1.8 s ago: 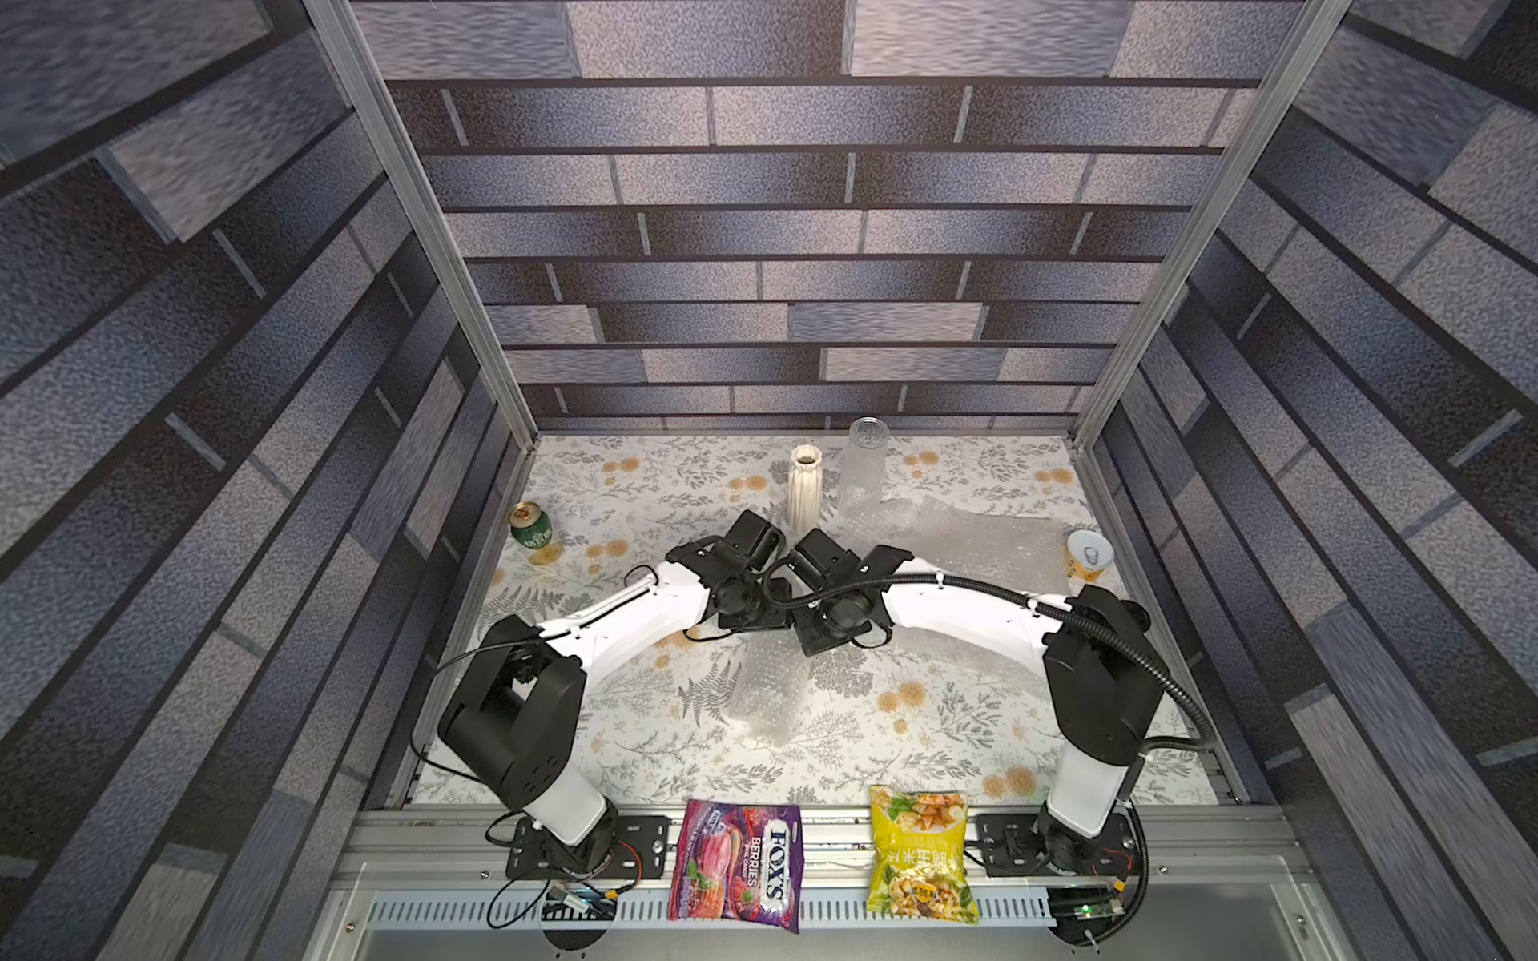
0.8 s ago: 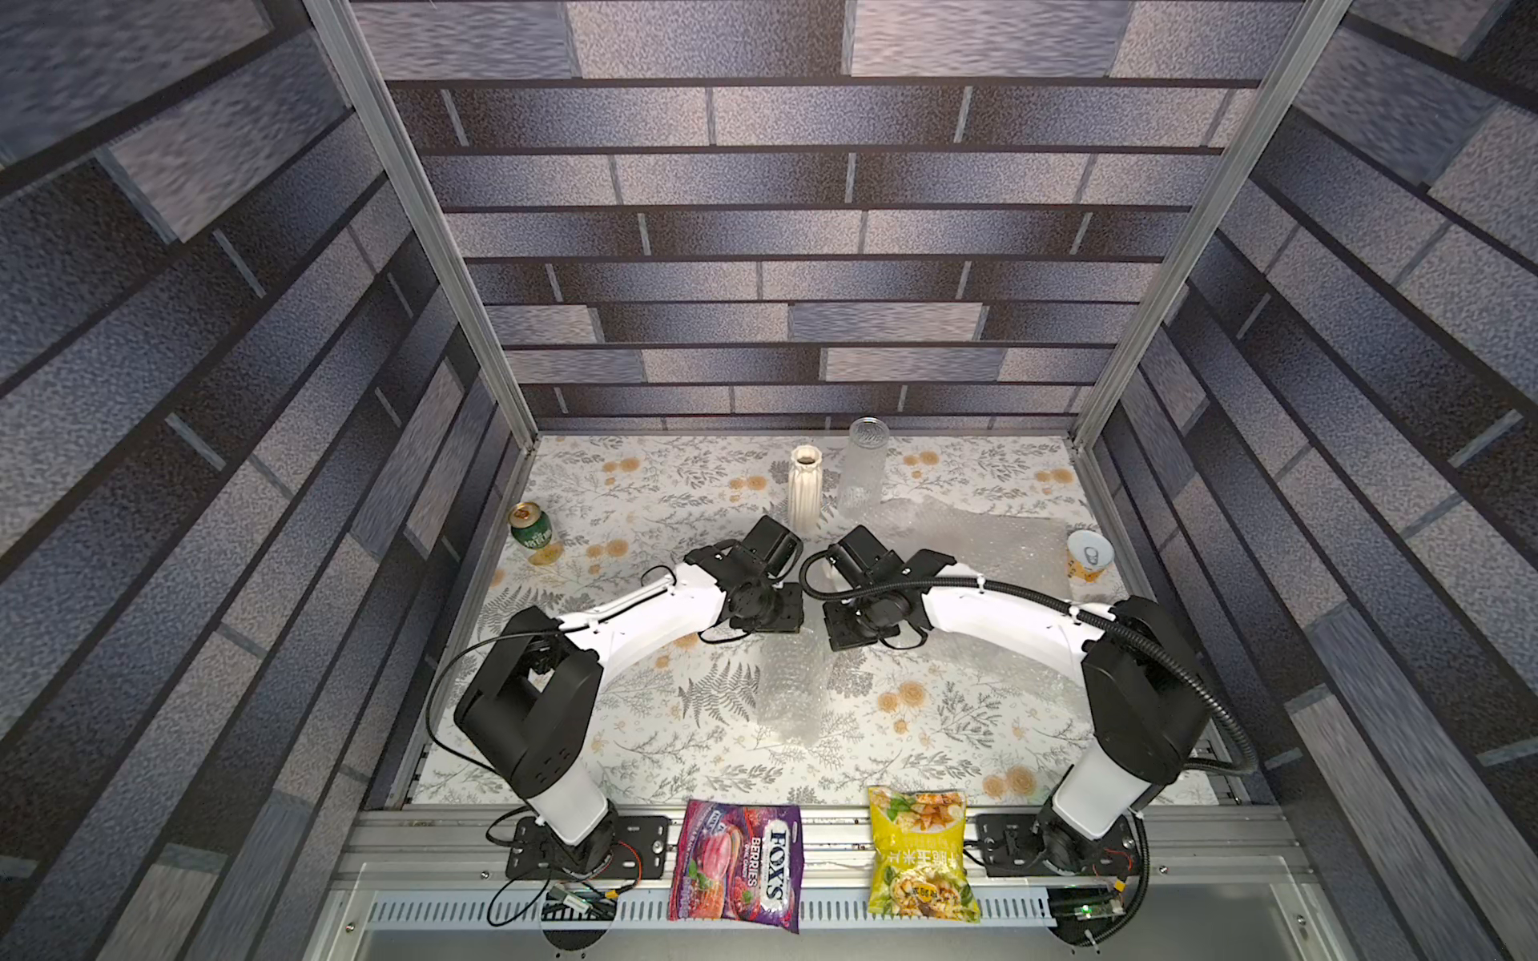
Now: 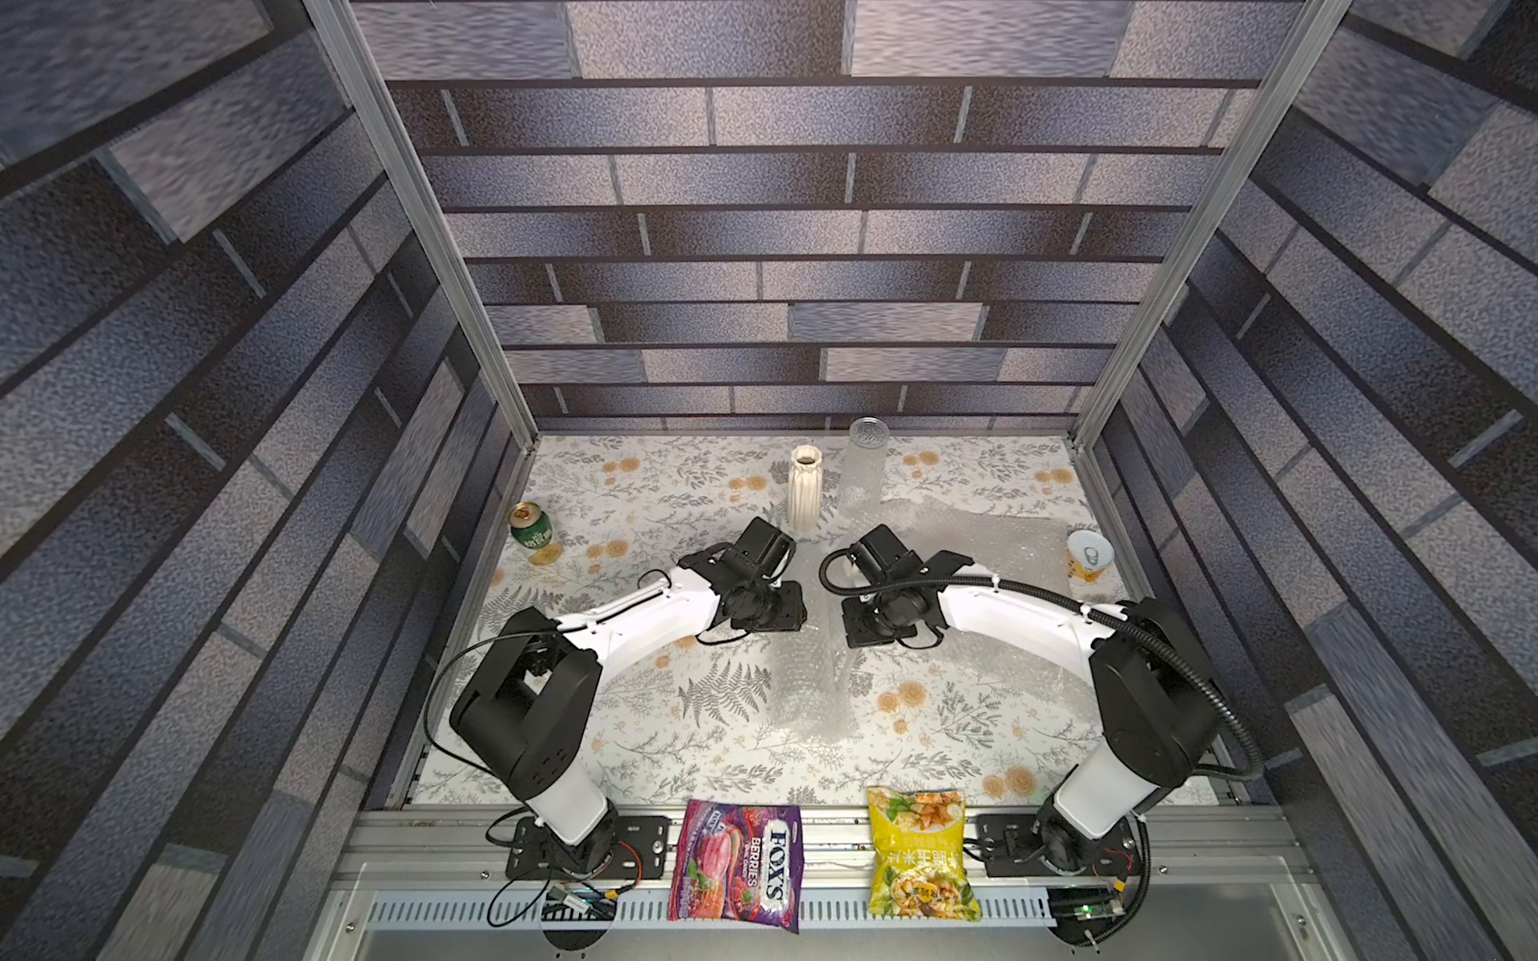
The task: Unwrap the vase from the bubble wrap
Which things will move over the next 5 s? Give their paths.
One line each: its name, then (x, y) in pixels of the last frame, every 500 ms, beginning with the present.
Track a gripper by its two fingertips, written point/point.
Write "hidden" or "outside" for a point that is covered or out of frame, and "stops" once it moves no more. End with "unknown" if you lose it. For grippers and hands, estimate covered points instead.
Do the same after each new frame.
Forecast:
clear glass vase: (800, 639) (798, 638) (795, 637) (783, 637) (760, 639) (759, 639) (776, 635) (808, 631) (833, 628) (851, 628) (862, 629)
bubble wrap sheet: (807, 646) (805, 645) (803, 644) (803, 644) (793, 644) (796, 642) (815, 636) (850, 626) (881, 616) (897, 613) (903, 613)
robot's left gripper: (780, 621)/(804, 620) (770, 623)/(796, 620) (745, 642)/(771, 636) (734, 635)/(762, 629) (744, 640)/(773, 636) (745, 639)/(774, 636) (756, 636)/(785, 633) (784, 623)/(812, 622) (803, 625)/(832, 625) (803, 625)/(831, 625) (783, 603)/(812, 602)
robot's right gripper: (854, 633)/(854, 633) (840, 630)/(840, 630) (841, 622)/(842, 622) (857, 622)/(857, 622) (856, 615)/(856, 615) (860, 613)/(861, 612) (884, 602)/(884, 602) (924, 594)/(925, 594) (965, 603)/(965, 603) (991, 607)/(991, 607) (997, 602)/(997, 602)

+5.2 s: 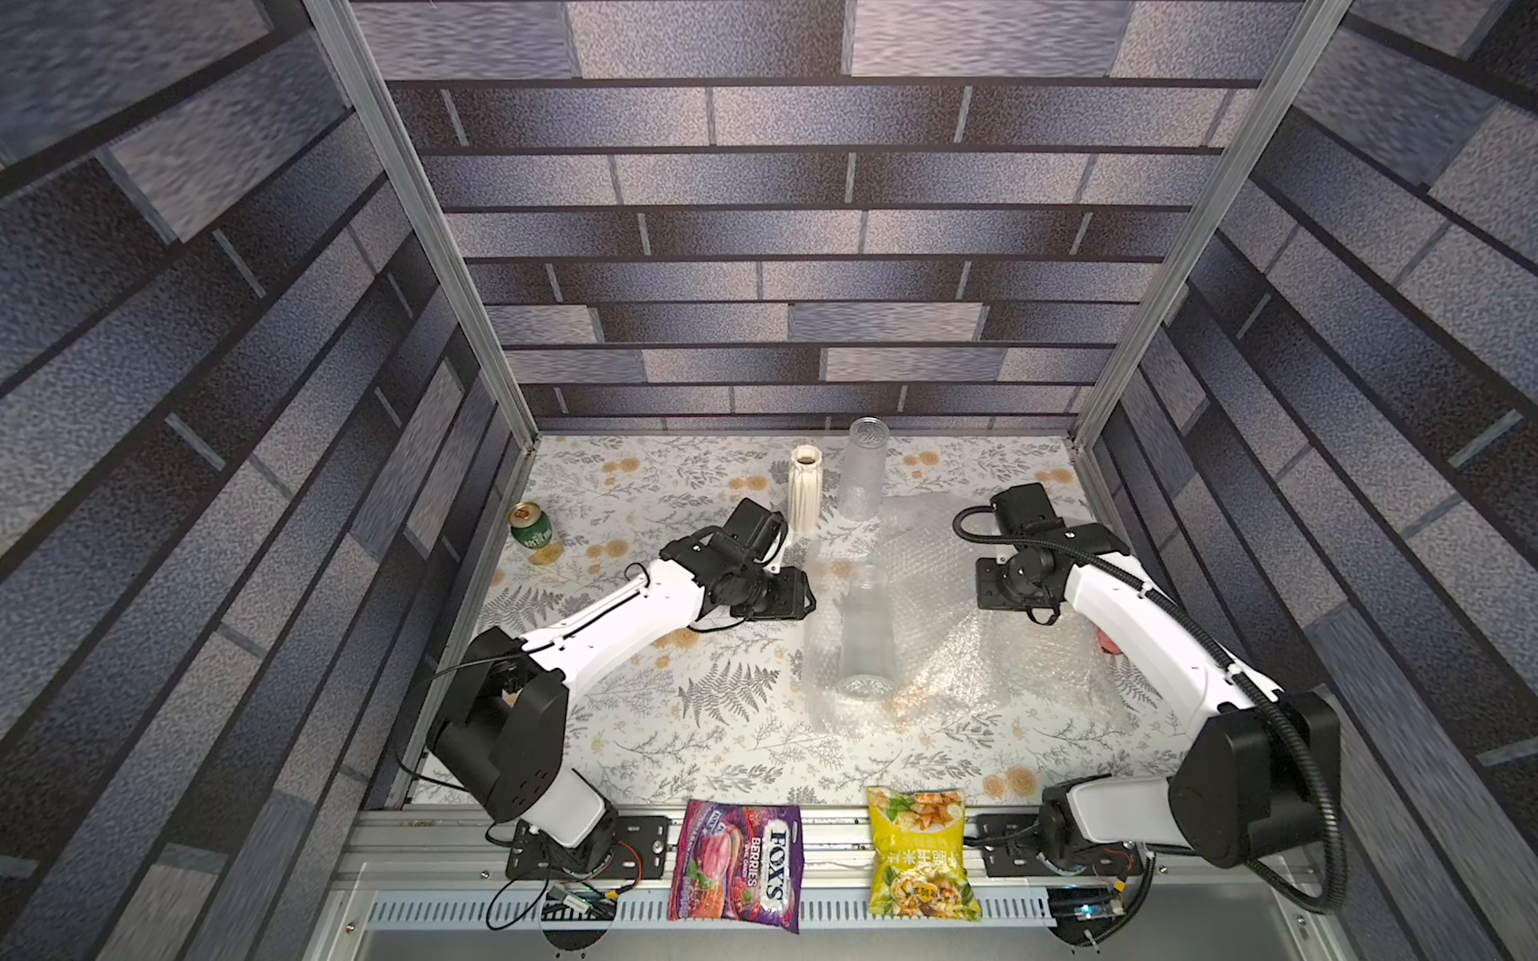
bubble wrap sheet: (904, 613) (901, 615) (920, 617) (932, 622) (932, 625) (932, 625) (932, 625) (929, 620) stops
robot's left gripper: (787, 608)/(815, 607) (808, 634)/(831, 635) (785, 656)/(812, 655) (770, 616)/(808, 615) (730, 576)/(786, 576) (711, 580)/(767, 578) stops
robot's right gripper: (998, 595)/(999, 595) (999, 593)/(1002, 593) (988, 576)/(1017, 577) (932, 570)/(961, 574) (872, 586)/(906, 589) (858, 577)/(895, 581) (855, 578)/(892, 582) (848, 575)/(886, 579) (841, 570)/(878, 573) (838, 565)/(874, 567) (839, 579)/(876, 580)

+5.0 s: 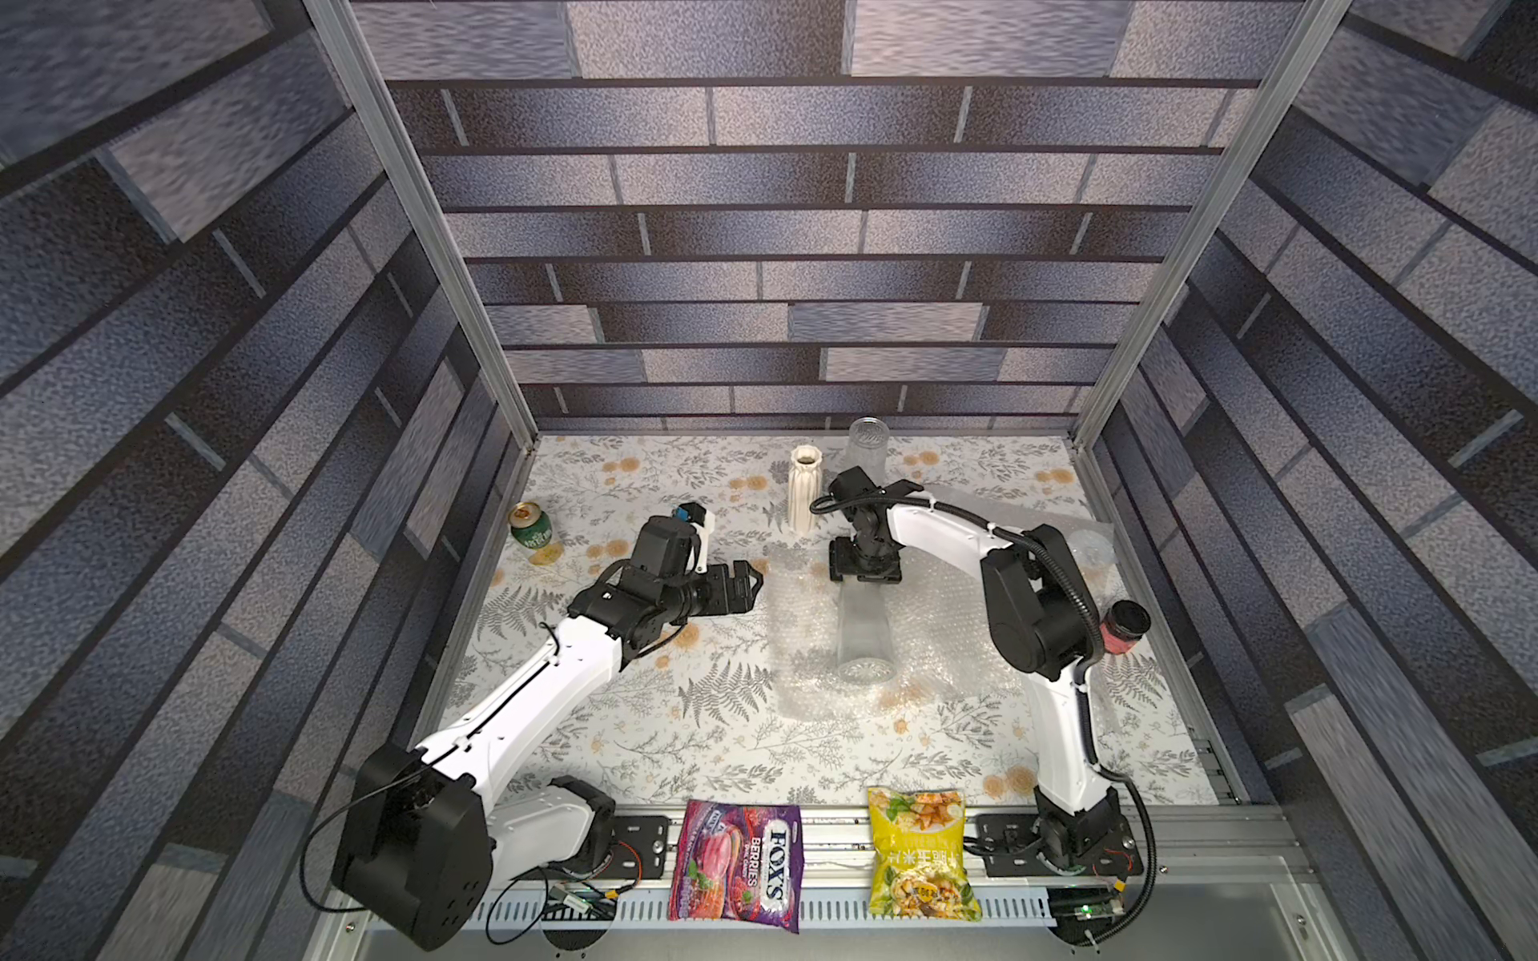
clear glass vase: (863, 617) (873, 623) (883, 629) (889, 644) (885, 653) (881, 650) (864, 637) (841, 625) (827, 622) stops
robot's left gripper: (711, 584)/(761, 580) (713, 586)/(762, 582) (729, 590)/(777, 589) (738, 586)/(786, 585) (741, 597)/(788, 595) (743, 598)/(790, 595) (727, 590)/(773, 583) (717, 591)/(763, 582) (699, 588)/(743, 576) stops
robot's right gripper: (839, 579)/(876, 580) (843, 581)/(879, 583) (854, 570)/(891, 572) (858, 585)/(896, 584) (857, 590)/(894, 585) (851, 591)/(888, 583) (836, 582)/(873, 570) (814, 560)/(852, 547) (797, 567)/(835, 553) (785, 563)/(823, 548) (780, 568)/(818, 551)

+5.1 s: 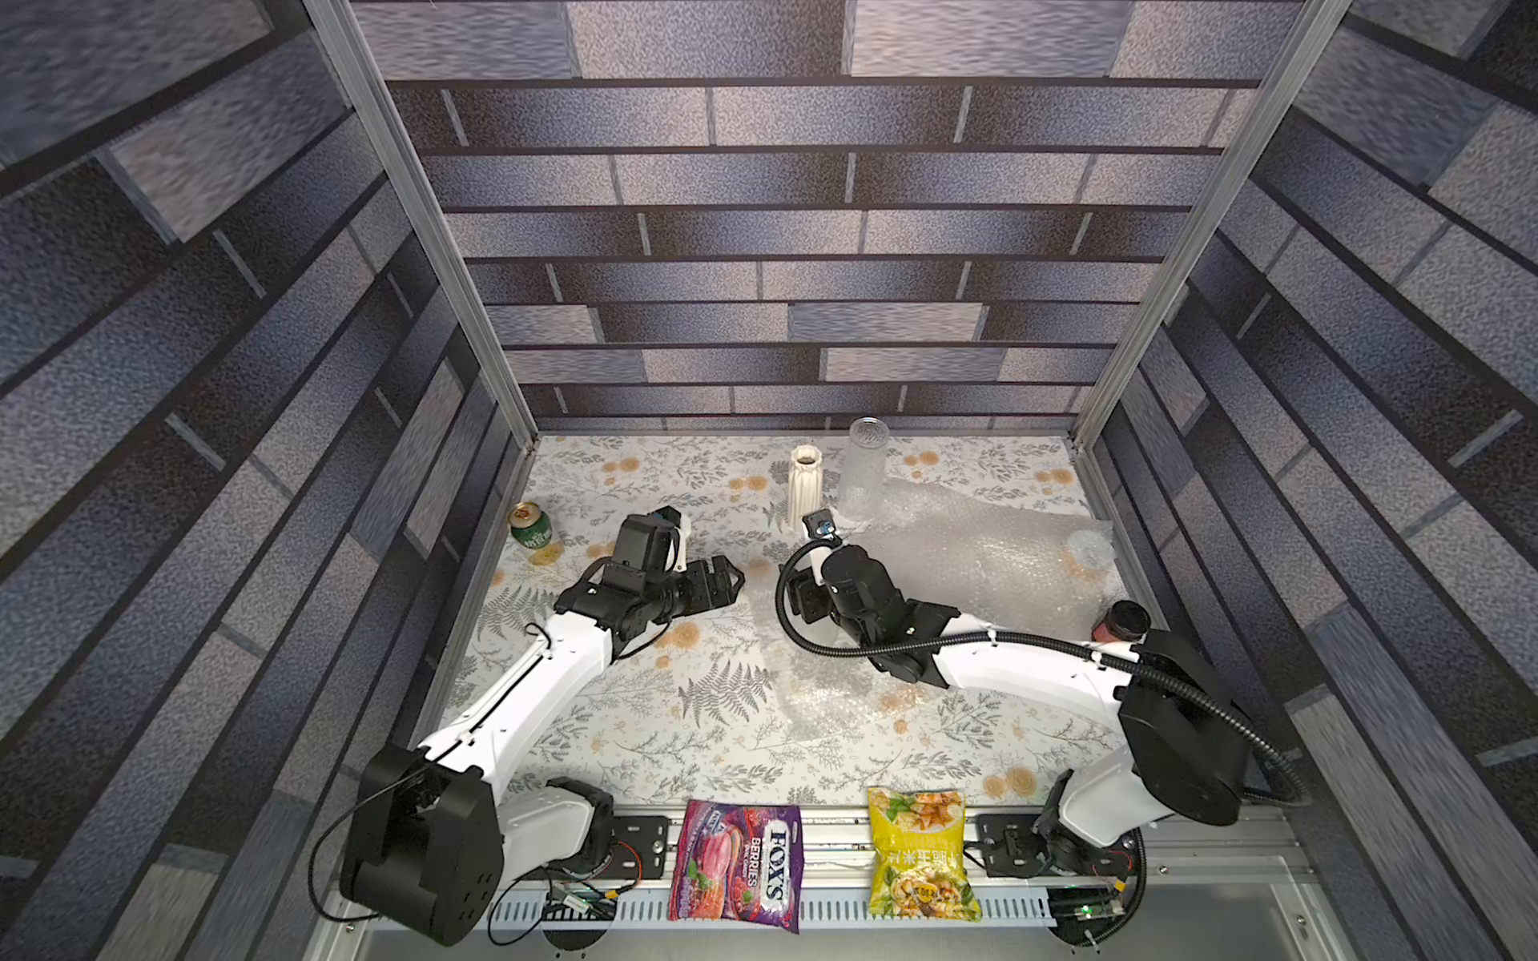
clear glass vase: (819, 625) (817, 620) (812, 610) (810, 605) (810, 605) (810, 605) (810, 605) (810, 605) (812, 603) (806, 590) (775, 547)
robot's left gripper: (696, 592)/(742, 578) (695, 591)/(742, 577) (691, 589)/(739, 575) (682, 589)/(732, 575) (679, 592)/(729, 578) (679, 592)/(729, 578) (672, 589)/(722, 574) (672, 587)/(722, 574) (668, 583)/(719, 569) (662, 579)/(712, 564) (659, 578)/(708, 561)
robot's right gripper: (779, 569)/(817, 552) (777, 569)/(818, 550) (774, 561)/(816, 540) (780, 574)/(823, 551) (785, 574)/(829, 551) (784, 571)/(832, 545) (784, 575)/(834, 548) (792, 579)/(840, 556) (795, 579)/(834, 560) (790, 569)/(827, 550) (745, 522)/(780, 499)

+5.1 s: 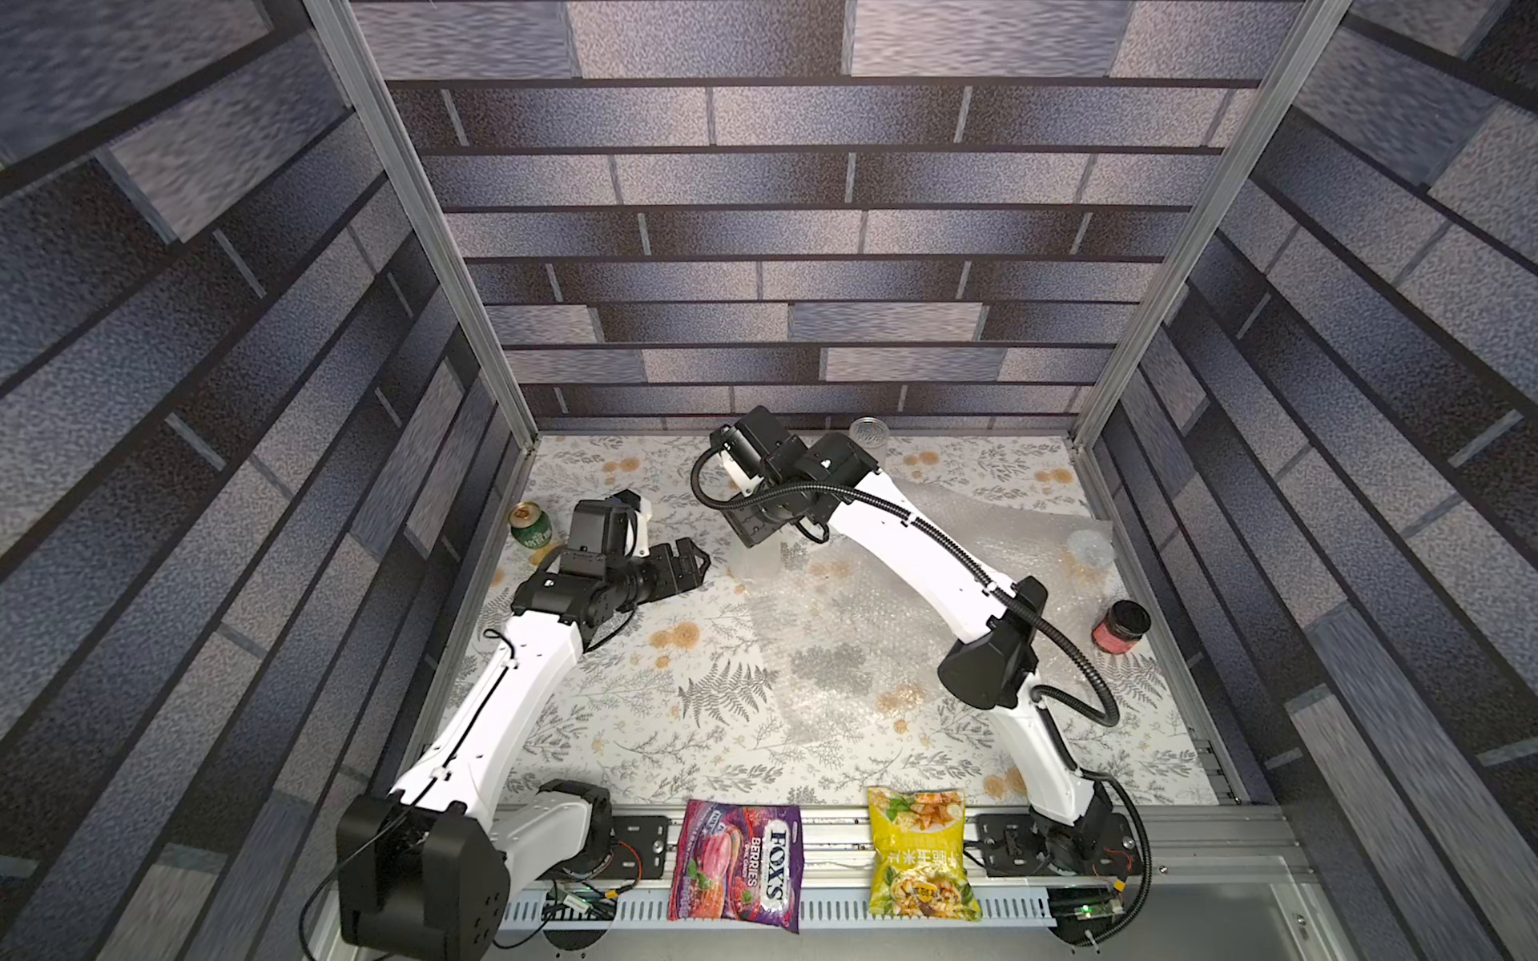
robot's left gripper: (659, 577)/(707, 561) (660, 580)/(708, 562) (657, 579)/(705, 561) (658, 578)/(706, 561) (656, 578)/(703, 560) (653, 579)/(700, 560) (651, 579)/(698, 560) (648, 582)/(695, 563) (647, 575)/(695, 557) (634, 542)/(687, 527) (567, 545)/(630, 530)
robot's right gripper: (739, 520)/(772, 496) (737, 502)/(767, 476) (732, 510)/(760, 483) (728, 516)/(753, 488) (724, 516)/(750, 487) (718, 512)/(745, 481) (710, 507)/(747, 467) (713, 469)/(758, 429) (837, 437)/(900, 407) (983, 503)/(1055, 503) (1000, 554)/(1066, 562)

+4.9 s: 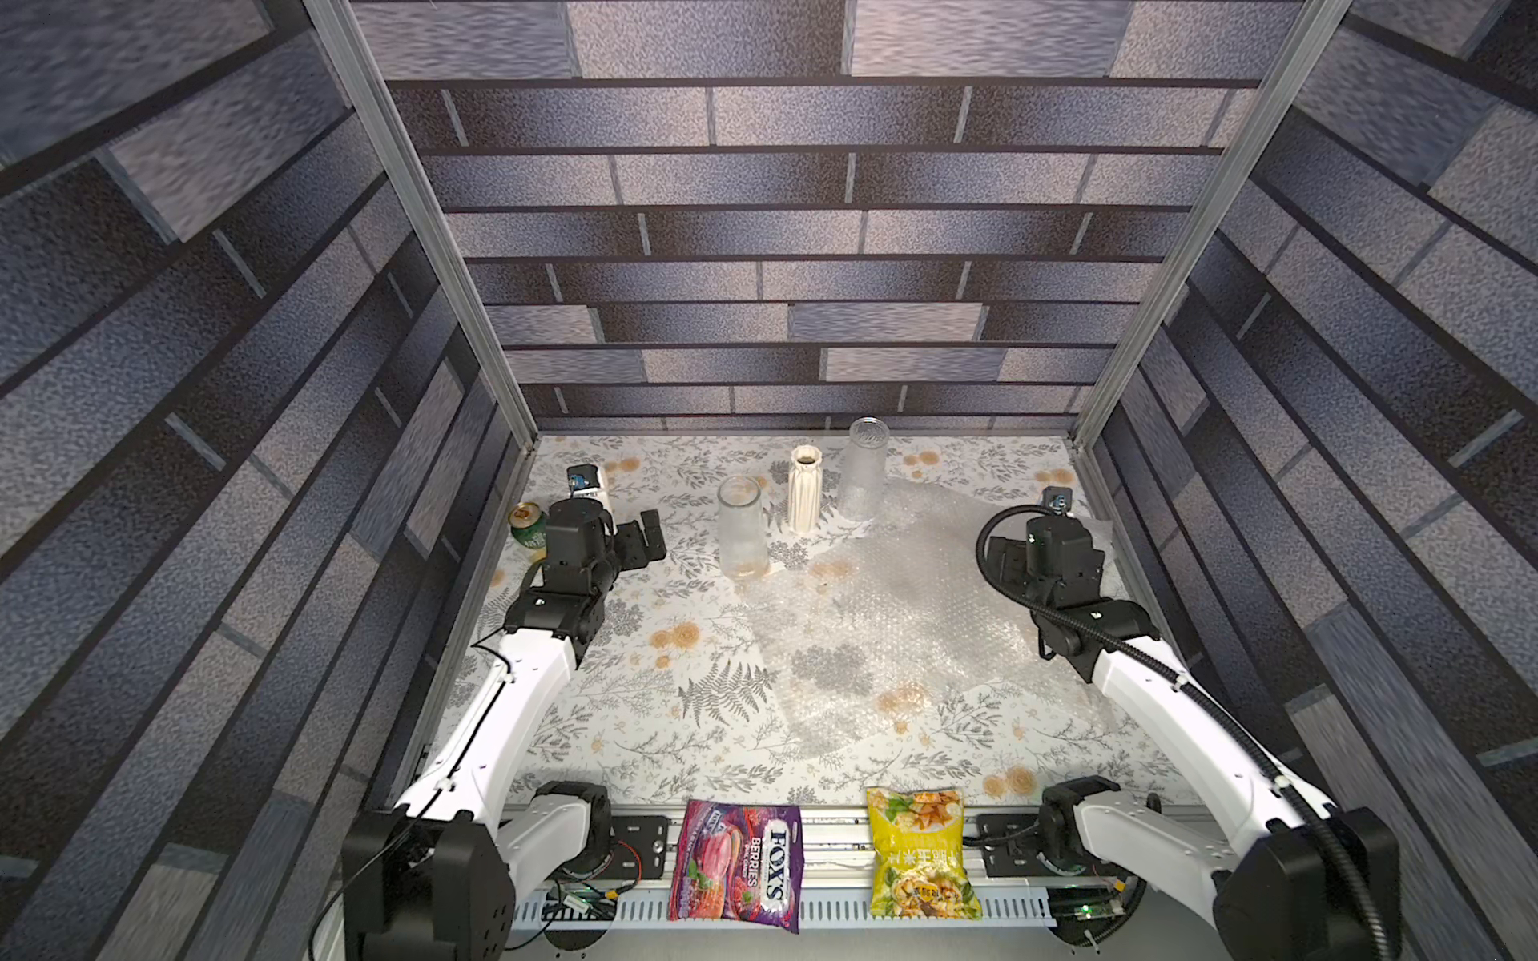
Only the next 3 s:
robot's left gripper: (593, 525)/(654, 515) (550, 606)/(608, 583) (568, 584)/(625, 569) (574, 564)/(630, 553) stops
robot's right gripper: (1002, 543)/(1069, 551) (1007, 546)/(1072, 558) (1009, 557)/(1070, 572) (987, 564)/(1045, 572) (982, 558)/(1040, 564) stops

